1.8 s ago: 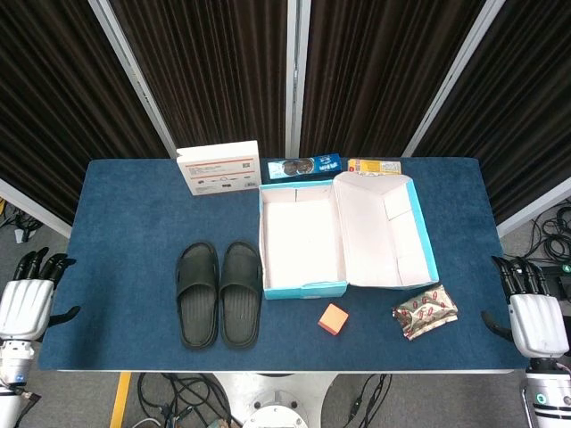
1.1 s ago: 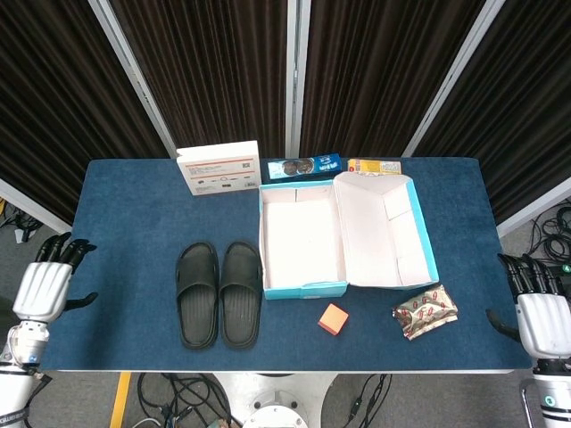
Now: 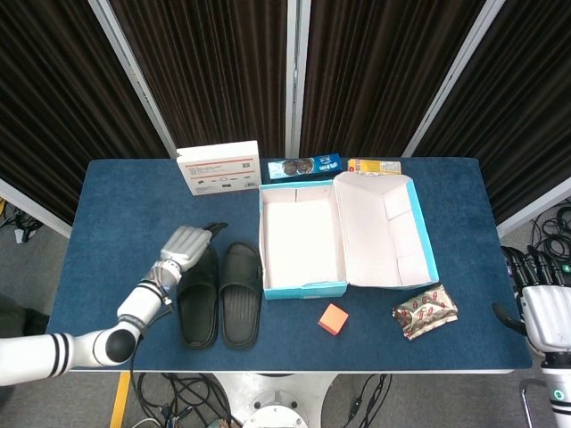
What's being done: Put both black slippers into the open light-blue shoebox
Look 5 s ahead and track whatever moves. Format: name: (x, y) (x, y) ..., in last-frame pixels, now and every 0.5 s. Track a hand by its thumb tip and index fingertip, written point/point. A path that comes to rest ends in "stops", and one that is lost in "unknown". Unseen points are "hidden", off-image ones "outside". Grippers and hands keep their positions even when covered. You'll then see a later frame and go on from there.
black slipper: (241, 293) (241, 293) (241, 293) (241, 293) (240, 293) (239, 288) (232, 274) (216, 248) (259, 230) (299, 221) (314, 221)
left robot hand: (211, 270)/(227, 226) (219, 284)/(236, 238) (222, 282)/(238, 242) (225, 279)/(239, 245) (228, 276)/(236, 252) (227, 270)/(233, 250) (216, 259)/(222, 235) (199, 245)/(203, 206) (238, 229)/(245, 188) (278, 219)/(283, 179) (294, 220)/(296, 181)
right robot hand: (493, 305)/(502, 248) (497, 306)/(506, 249) (498, 306)/(507, 249) (499, 307)/(509, 250) (501, 307)/(511, 250) (501, 306)/(513, 250) (500, 305)/(510, 249) (498, 303)/(509, 247) (501, 298)/(512, 240) stops

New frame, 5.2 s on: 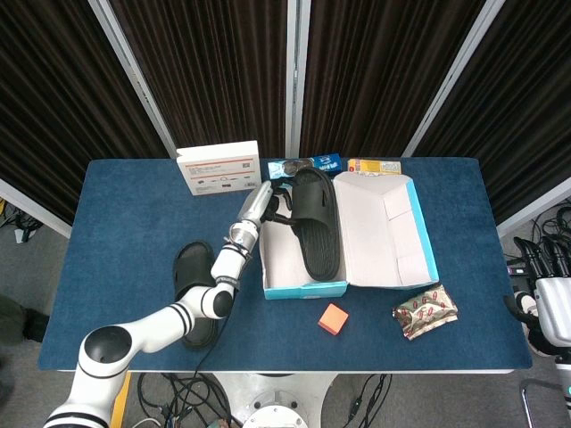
black slipper: (317, 223) (319, 232) (315, 237) (310, 240) (307, 244) (310, 245) stops
left robot hand: (296, 223)/(298, 185) (298, 233)/(301, 195) (294, 239)/(298, 203) (290, 244)/(295, 207) (287, 247)/(292, 209) (290, 249)/(297, 199) (292, 248)/(302, 191) (257, 232)/(267, 171) (195, 260)/(204, 202) (175, 282)/(187, 234) (181, 285)/(197, 243)
right robot hand: (505, 297)/(514, 237) (505, 297)/(515, 238) (505, 297)/(515, 238) (506, 297)/(515, 238) (507, 298)/(518, 238) (509, 298)/(519, 240) (507, 299)/(517, 240) (504, 299)/(515, 239) (496, 299)/(504, 240) (491, 299)/(499, 241) (492, 299)/(499, 241)

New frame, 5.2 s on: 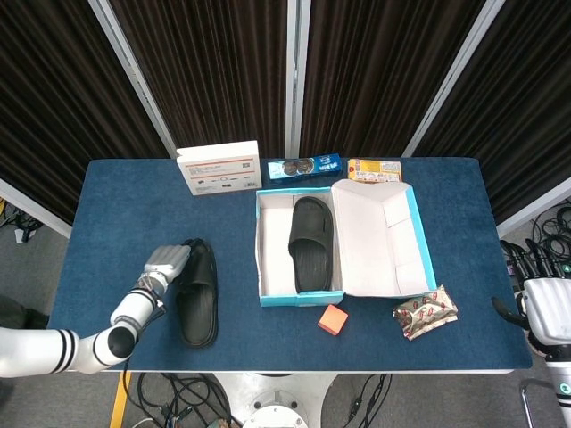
black slipper: (196, 293) (197, 293) (197, 286) (201, 254) (235, 229) (277, 233) (277, 233) (275, 238) (273, 246) (272, 250) (272, 251)
left robot hand: (183, 284)/(200, 243) (185, 282)/(198, 251) (185, 275)/(196, 243) (185, 249)/(192, 210) (215, 226)/(221, 184) (259, 226)/(267, 187) (260, 228)/(268, 188) (259, 235)/(266, 195) (257, 243)/(266, 205) (256, 248)/(265, 212) (259, 251)/(268, 208)
right robot hand: (492, 299)/(500, 241) (494, 299)/(502, 242) (496, 299)/(504, 242) (496, 298)/(505, 240) (496, 298)/(504, 240) (499, 299)/(508, 241) (501, 299)/(510, 241) stops

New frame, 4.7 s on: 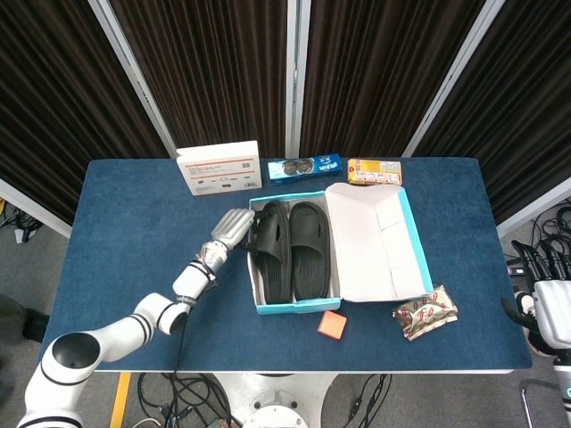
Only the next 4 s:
left robot hand: (255, 251)/(265, 215) (262, 251)/(270, 202) (264, 250)/(274, 196) (269, 248)/(283, 202) (270, 247)/(286, 208) (266, 250)/(279, 209) (248, 234)/(257, 193) (147, 241)/(145, 200) (84, 272)/(73, 235)
right robot hand: (501, 299)/(512, 241) (502, 299)/(513, 241) (502, 300)/(512, 242) (503, 300)/(514, 243) (505, 301)/(517, 243) (505, 302)/(517, 244) (508, 303)/(521, 244) (508, 303)/(519, 249) (498, 309)/(507, 256)

